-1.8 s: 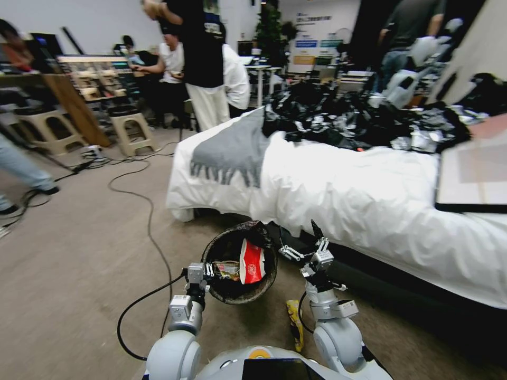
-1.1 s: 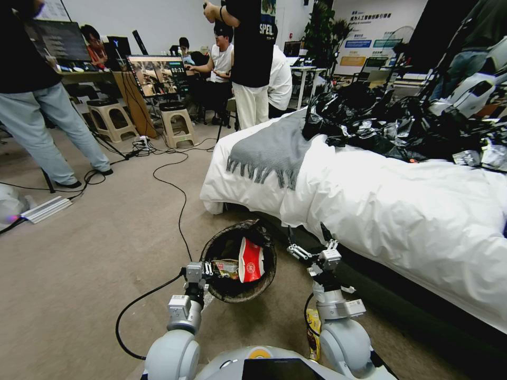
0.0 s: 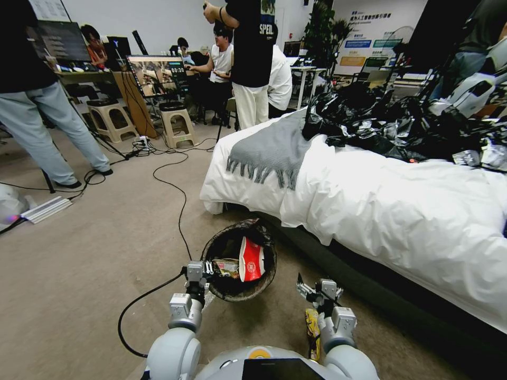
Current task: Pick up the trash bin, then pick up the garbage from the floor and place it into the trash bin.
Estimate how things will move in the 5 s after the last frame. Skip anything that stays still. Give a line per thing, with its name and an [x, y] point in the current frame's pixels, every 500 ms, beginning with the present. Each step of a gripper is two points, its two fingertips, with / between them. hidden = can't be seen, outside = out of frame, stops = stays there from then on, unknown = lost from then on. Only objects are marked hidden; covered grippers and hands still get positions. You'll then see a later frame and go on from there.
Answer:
yellow snack wrapper: [314, 335] [314, 335] [314, 335] [314, 335] [314, 335] [314, 335] [316, 333] [309, 302] [301, 264] [287, 251] [270, 255]
robot's right gripper: [327, 279]/[299, 276] [326, 297]/[300, 296] [327, 309]/[302, 309] [329, 316]/[305, 316] [323, 316]/[300, 316] [318, 322]/[303, 322] [315, 322]/[312, 322] [314, 312]/[314, 312] [305, 259]/[305, 259] [262, 230]/[261, 230] [239, 250]/[239, 250]

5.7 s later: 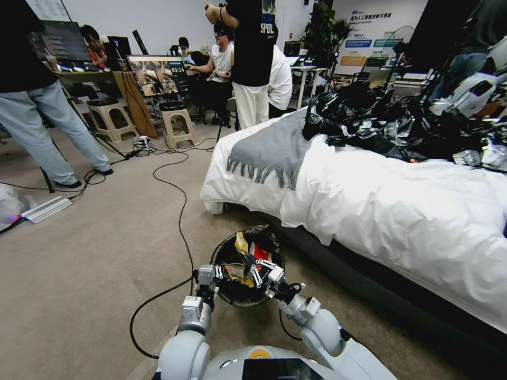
trash bin with black liner: [247, 266] [247, 265] [247, 265] [246, 265] [245, 265] [243, 263] [242, 262] [242, 262] [241, 260] stops
yellow snack wrapper: [246, 260] [248, 263] [250, 266] [252, 269] [250, 269] [248, 267] [247, 266] [248, 265] [247, 263] stops
small printed snack packet: [234, 272] [233, 272] [233, 271] [233, 271] [231, 271] [229, 270] [227, 269] [228, 268] [227, 266] stops
robot's left gripper: [218, 255]/[218, 255] [216, 252]/[217, 252] [217, 252]/[217, 252] [218, 253]/[218, 253] [215, 254]/[215, 254] [213, 252]/[213, 252] [212, 252]/[212, 252] [212, 252]/[212, 252] [211, 249]/[211, 249] stops
robot's right gripper: [240, 253]/[240, 253] [245, 253]/[239, 258] [253, 248]/[235, 265] [264, 230]/[237, 252] [319, 203]/[283, 211] [342, 232]/[307, 232] [339, 228]/[305, 228] [339, 227]/[305, 228] [336, 227]/[302, 228] stops

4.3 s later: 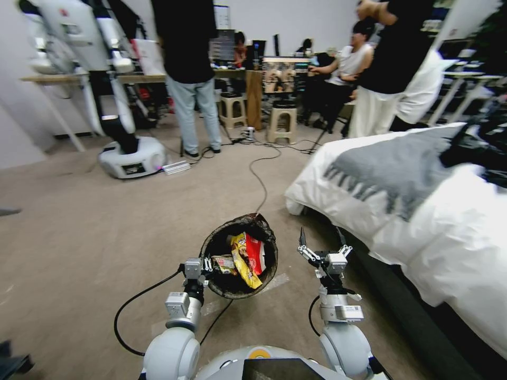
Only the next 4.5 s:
trash bin with black liner: [239, 257] [238, 257] [239, 257] [233, 256] [222, 261] [221, 263] stops
yellow snack wrapper: [245, 260] [244, 260] [245, 261] [239, 260] [228, 263] stops
red and white paper cup: [253, 255] [253, 255] [254, 256] [247, 254] [236, 258] [235, 259] stops
small printed snack packet: [225, 264] [224, 264] [226, 265] [219, 264] [210, 269] stops
robot's left gripper: [208, 247]/[208, 247] [208, 247]/[208, 247] [209, 248]/[209, 248] [200, 248]/[200, 248] [193, 260]/[193, 260] [195, 271]/[195, 271] [195, 275]/[201, 273] [191, 276]/[204, 270] [188, 264]/[203, 258] [180, 242]/[207, 241]
robot's right gripper: [335, 228]/[301, 229] [333, 229]/[300, 230] [332, 228]/[299, 229] [332, 229]/[299, 230] [331, 230]/[297, 232] [329, 231]/[295, 233] stops

